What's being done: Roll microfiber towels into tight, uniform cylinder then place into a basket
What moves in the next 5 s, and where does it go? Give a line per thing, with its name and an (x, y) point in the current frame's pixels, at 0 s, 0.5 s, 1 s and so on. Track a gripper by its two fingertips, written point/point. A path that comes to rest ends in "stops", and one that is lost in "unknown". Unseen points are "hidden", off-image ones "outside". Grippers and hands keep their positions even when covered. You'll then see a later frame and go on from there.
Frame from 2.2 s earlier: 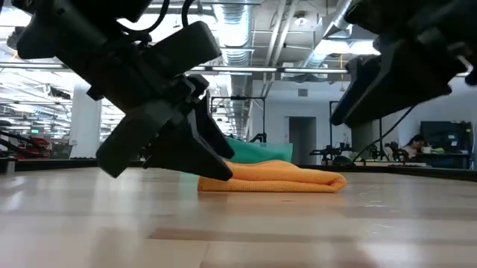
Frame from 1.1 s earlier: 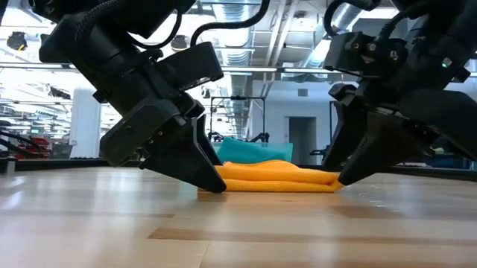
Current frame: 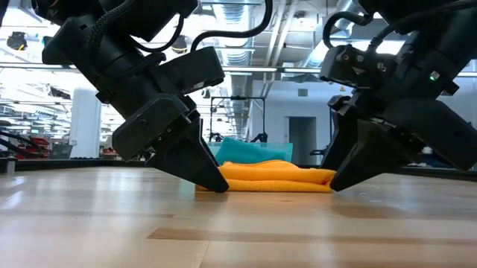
orange microfiber towel: (267, 177) (267, 177) (268, 177) (268, 177) (268, 177) (268, 177) (268, 177) (269, 177) (269, 174) (268, 163) (268, 165)
robot's left gripper: (220, 180)/(222, 192) (219, 181)/(222, 193) (219, 182)/(221, 193) (219, 182)/(221, 193) (219, 182)/(221, 193) (220, 182)/(222, 193) (219, 184)/(221, 193) (220, 184)/(220, 185) (207, 187)/(207, 187) (196, 173)/(196, 172) (204, 180)/(205, 180)
robot's right gripper: (331, 188)/(320, 173) (350, 187)/(334, 170) (322, 172)/(309, 158) (319, 182)/(307, 169) (317, 182)/(306, 169) (303, 212)/(295, 194) (301, 205)/(296, 194) (296, 197)/(295, 195) (307, 177)/(305, 176) (311, 149)/(310, 149) (294, 155)/(294, 155)

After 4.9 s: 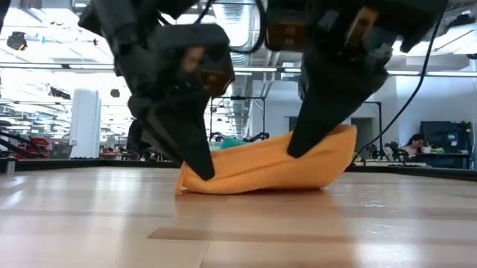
orange microfiber towel: (269, 165) (264, 166) (258, 167) (257, 169) (257, 172) (256, 175) (255, 176) (256, 175) (255, 173) stops
robot's left gripper: (205, 177)/(206, 176) (206, 183)/(207, 183) (204, 184)/(206, 183) (204, 184)/(206, 184) (205, 185)/(206, 184) (205, 185)/(207, 184) (210, 183)/(211, 182) (211, 180)/(221, 178) (203, 168)/(210, 166) (191, 128)/(191, 130) (216, 159)/(211, 165)
robot's right gripper: (297, 153)/(297, 153) (282, 155)/(283, 155) (276, 151)/(278, 152) (304, 123)/(295, 124) (290, 169)/(285, 165) (288, 168)/(290, 163) (292, 184)/(295, 179) (293, 185)/(295, 180) stops

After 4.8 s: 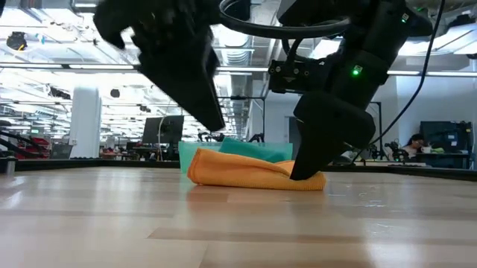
orange microfiber towel: (253, 172) (254, 173) (258, 175) (260, 176) (261, 176) (264, 175) (266, 175) (266, 175) (266, 175) (265, 175) (258, 175)
robot's left gripper: (221, 128)/(218, 129) (217, 170)/(214, 177) (228, 176)/(230, 184) (218, 195)/(219, 203) (210, 201)/(212, 208) (212, 201)/(213, 208) (214, 201)/(216, 207) (215, 201)/(217, 207) (215, 201)/(217, 207) (215, 201)/(217, 207) (217, 186)/(217, 192)
robot's right gripper: (295, 187)/(297, 182) (295, 188)/(297, 183) (298, 189)/(300, 184) (305, 192)/(305, 187) (305, 193)/(307, 187) (325, 175)/(323, 168) (373, 119)/(363, 112) (371, 114)/(357, 107) (344, 197)/(323, 168) (320, 189)/(310, 164) (314, 199)/(309, 181)

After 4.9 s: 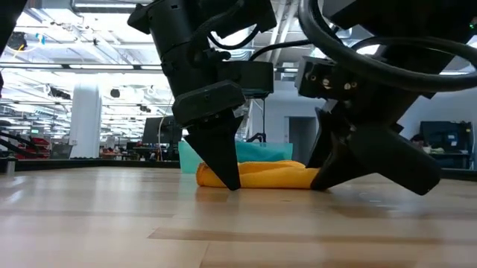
orange microfiber towel: (262, 176) (243, 173) (241, 171) (241, 170) (243, 174) (238, 174) (231, 173) (214, 171) (188, 169) (181, 168) (174, 175)
robot's left gripper: (218, 191)/(219, 198) (202, 167)/(199, 176) (199, 142)/(195, 151) (205, 135)/(197, 144) (202, 167)/(196, 178) (198, 176)/(195, 185) (187, 182)/(186, 183) (119, 149)/(118, 146) (122, 178)/(123, 177) (118, 181)/(118, 181) (117, 182)/(118, 181)
robot's right gripper: (315, 200)/(309, 179) (309, 197)/(308, 193) (309, 196)/(308, 196) (308, 197)/(308, 196) (308, 197)/(308, 196) (309, 198)/(309, 197) (312, 194)/(312, 193) (315, 177)/(313, 177) (315, 165)/(312, 164) (234, 116)/(230, 116) (208, 168)/(207, 166)

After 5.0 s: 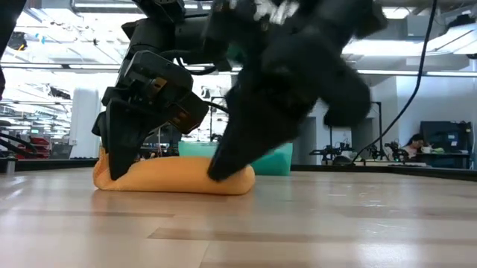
orange microfiber towel: (174, 175) (169, 172) (167, 171) (167, 173) (166, 173) (168, 169) (171, 169) (173, 170) (175, 171) (183, 173) (193, 172)
robot's left gripper: (117, 182)/(118, 181) (116, 182)/(117, 181) (116, 182)/(116, 181) (116, 182)/(117, 182) (118, 187)/(116, 184) (137, 129)/(131, 129) (158, 135)/(148, 139) (161, 154)/(158, 161) (157, 171)/(157, 178) (149, 186)/(151, 194) (165, 187)/(170, 191)
robot's right gripper: (208, 168)/(207, 166) (204, 165)/(206, 162) (203, 152)/(207, 149) (207, 180)/(211, 176) (212, 185)/(215, 181) (214, 187)/(217, 183) (214, 187)/(217, 183) (212, 187)/(215, 183) (211, 187)/(215, 183) (214, 189)/(217, 185) (268, 155)/(268, 151)

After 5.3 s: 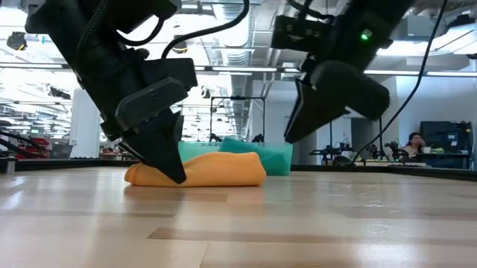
orange microfiber towel: (197, 170) (197, 170) (194, 170) (193, 171) (194, 171) (193, 170) (193, 169) (193, 170) (194, 171) (189, 172) (179, 173)
robot's left gripper: (167, 187)/(174, 190) (169, 186)/(175, 190) (170, 184)/(176, 189) (170, 184)/(176, 189) (181, 173)/(184, 180) (163, 166)/(162, 175) (159, 124)/(151, 135) (160, 165)/(153, 178) (157, 175)/(155, 187) (152, 186)/(152, 187) (104, 156)/(103, 155)
robot's right gripper: (288, 141)/(287, 136) (270, 168)/(266, 160) (254, 184)/(244, 161) (246, 182)/(242, 164) (241, 197)/(242, 186) (243, 192)/(243, 191) (243, 193)/(243, 191) (240, 191)/(241, 190) (242, 194)/(243, 193) (243, 198)/(243, 197) (260, 187)/(257, 189)

